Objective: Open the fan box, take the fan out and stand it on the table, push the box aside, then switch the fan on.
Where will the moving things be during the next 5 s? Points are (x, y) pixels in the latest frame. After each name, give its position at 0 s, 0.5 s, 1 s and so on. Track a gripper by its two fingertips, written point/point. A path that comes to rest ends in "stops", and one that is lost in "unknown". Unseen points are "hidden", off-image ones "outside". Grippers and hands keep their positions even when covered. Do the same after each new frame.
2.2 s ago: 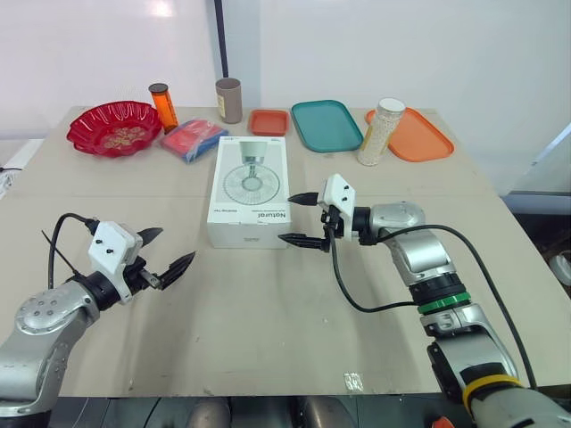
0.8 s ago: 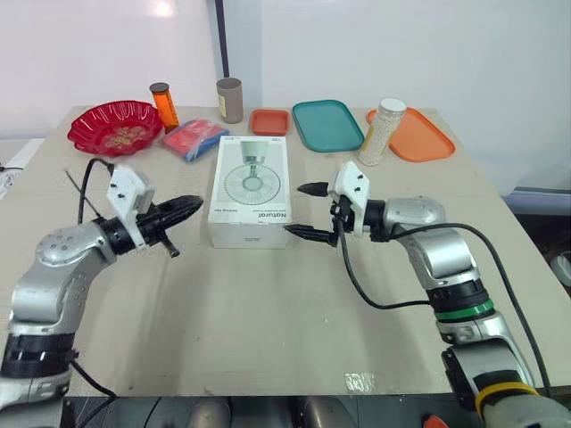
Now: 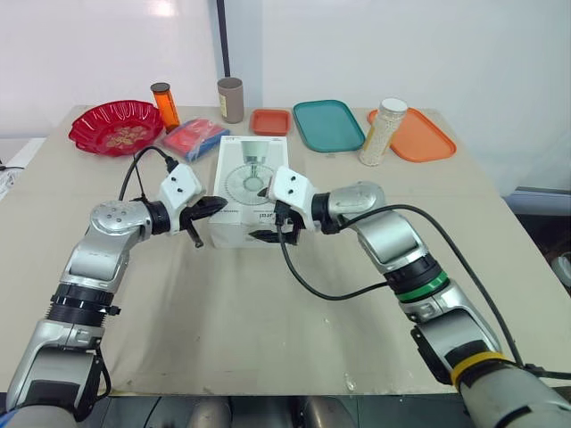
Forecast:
white fan box: (250, 192) (250, 192) (248, 190) (244, 188) (244, 188) (244, 188) (244, 188) (223, 183) stops
left gripper: (225, 200)/(227, 202) (227, 203)/(230, 205) (229, 206)/(231, 208) (230, 208)/(233, 210) (230, 208)/(233, 210) (230, 208)/(233, 210) (230, 209)/(232, 211) (232, 211)/(235, 214) (233, 210)/(236, 213) (196, 170)/(205, 175) (150, 193)/(181, 207)
right gripper: (257, 194)/(248, 234) (261, 193)/(250, 229) (264, 188)/(251, 223) (267, 179)/(254, 215) (267, 178)/(254, 214) (264, 184)/(250, 218) (264, 183)/(250, 218) (267, 172)/(253, 205) (280, 145)/(259, 177) (295, 148)/(278, 176) (297, 163)/(289, 184)

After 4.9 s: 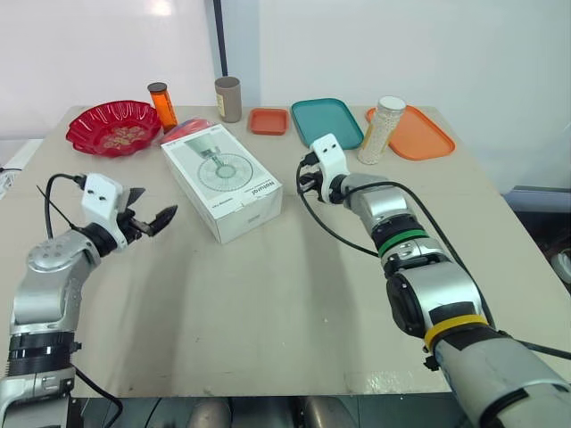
white fan box: (223, 183) (227, 187) (233, 199) (234, 212) (239, 211) (239, 211) (240, 207) stops
left gripper: (145, 189)/(178, 205) (166, 203)/(195, 213) (173, 209)/(203, 220) (166, 212)/(192, 226) (165, 210)/(178, 218) (176, 199)/(179, 201) (191, 203)/(194, 205) (201, 204)/(205, 208) (187, 193)/(201, 205) (174, 182)/(197, 201) (181, 184)/(201, 201)
right gripper: (304, 157)/(296, 180) (288, 179)/(280, 194) (288, 202)/(283, 211) (279, 230)/(278, 234) (291, 219)/(290, 223) (300, 215)/(299, 219) (290, 221)/(289, 225) (284, 222)/(282, 228) (294, 199)/(286, 217) (305, 177)/(290, 206) (292, 175)/(278, 211)

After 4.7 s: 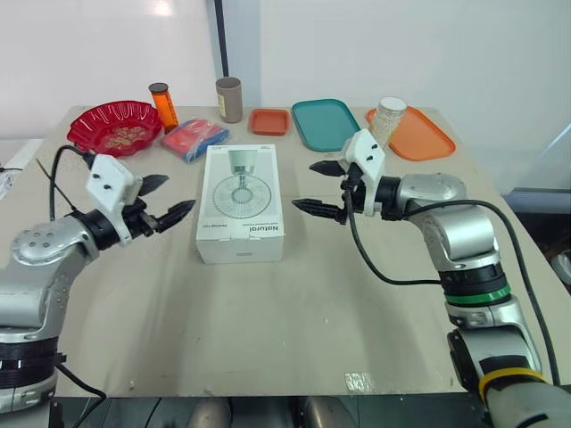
left gripper: (169, 177)/(195, 200) (190, 189)/(206, 202) (211, 200)/(216, 205) (217, 205)/(220, 207) (219, 206)/(222, 208) (221, 207)/(223, 210) (222, 208)/(224, 211) (220, 209)/(223, 212) (217, 212)/(219, 215) (213, 217)/(216, 220) (210, 220)/(213, 222)
right gripper: (309, 168)/(292, 202) (281, 179)/(268, 218) (254, 191)/(245, 235) (249, 197)/(242, 239) (247, 198)/(238, 238) (250, 193)/(239, 232) (259, 181)/(245, 217) (269, 202)/(259, 239) (278, 228)/(272, 265) (285, 240)/(278, 275) (283, 249)/(276, 290)

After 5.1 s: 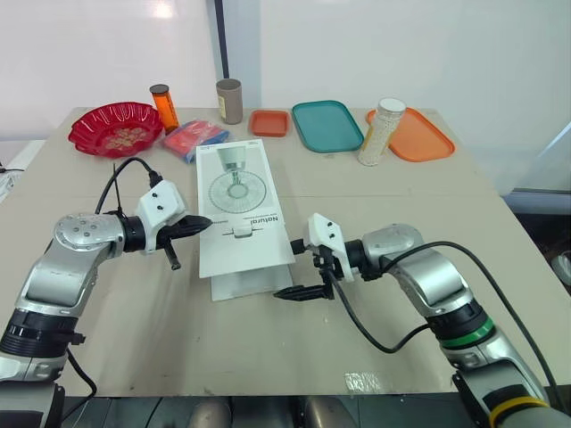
white fan box: (239, 206) (239, 206) (240, 206) (240, 206) (239, 206) (237, 205) (234, 203) (231, 202) (227, 202) (224, 203) (219, 204)
left gripper: (210, 219)/(212, 222) (174, 218)/(177, 220) (207, 215)/(210, 218) (209, 212)/(211, 215) (210, 210)/(213, 213) (210, 210)/(212, 213) (209, 211)/(212, 213) (208, 211)/(211, 214) (199, 212)/(202, 215) (190, 214)/(193, 216) (182, 211)/(185, 214)
right gripper: (279, 251)/(273, 295) (260, 210)/(253, 249) (257, 218)/(248, 252) (254, 224)/(248, 245) (250, 231)/(249, 237) (263, 230)/(262, 233) (280, 227)/(279, 231) (297, 225)/(296, 228) (286, 228)/(285, 231) (276, 231)/(275, 234) (267, 236)/(266, 239)

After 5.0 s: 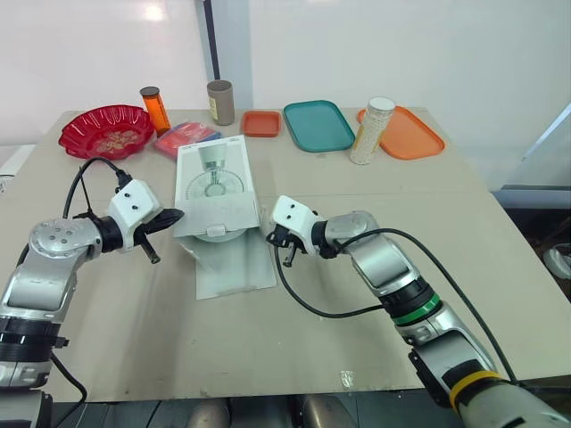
left gripper: (182, 211)/(185, 214) (187, 204)/(190, 206) (188, 201)/(191, 204) (190, 199)/(193, 202) (196, 207)/(199, 210) (204, 254)/(205, 257) (175, 251)/(177, 253) (181, 251)/(182, 253) (172, 247)/(173, 250) (157, 238)/(158, 241) (169, 230)/(170, 232)
right gripper: (267, 236)/(266, 239) (265, 236)/(264, 239) (252, 221)/(251, 224) (243, 203)/(242, 206) (248, 198)/(247, 201) (247, 198)/(246, 201) stops

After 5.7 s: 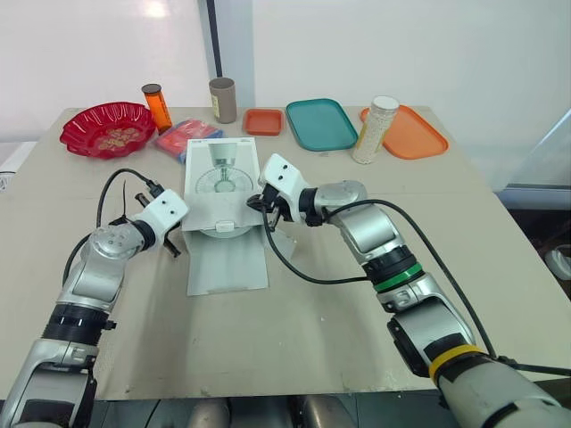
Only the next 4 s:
white fan box: (224, 204) (238, 203) (246, 203) stops
left gripper: (185, 218)/(186, 220) (201, 206)/(202, 209) (205, 189)/(207, 192) (188, 206)/(190, 209) (224, 232)/(227, 235) (219, 249)/(242, 254) (245, 253)/(251, 256) (254, 245)/(257, 248) (259, 235)/(262, 238)
right gripper: (247, 201)/(246, 203) (249, 201)/(248, 204) (249, 203)/(248, 206) (253, 199)/(252, 202) (252, 198)/(251, 201) (251, 197)/(250, 199) (264, 192)/(263, 194) (269, 191)/(268, 193) (271, 191)/(270, 193)

